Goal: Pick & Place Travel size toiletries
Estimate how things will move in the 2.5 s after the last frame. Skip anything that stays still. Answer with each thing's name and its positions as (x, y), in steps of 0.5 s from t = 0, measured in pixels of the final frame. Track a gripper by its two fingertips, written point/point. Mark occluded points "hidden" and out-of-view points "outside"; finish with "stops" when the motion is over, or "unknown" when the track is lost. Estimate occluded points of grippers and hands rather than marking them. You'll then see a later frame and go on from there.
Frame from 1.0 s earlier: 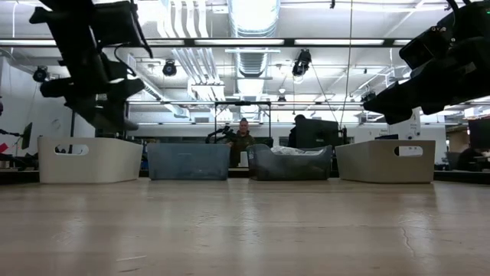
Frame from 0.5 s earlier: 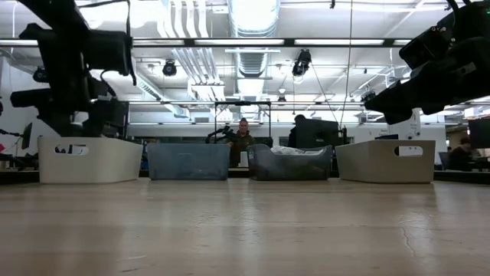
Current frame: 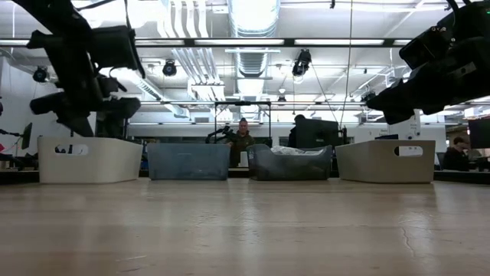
robot's left gripper: (93, 140)/(115, 141) (113, 133)/(133, 134) (177, 104)/(181, 100) (190, 89)/(187, 82) (163, 67)/(152, 56) (155, 69)/(142, 59)

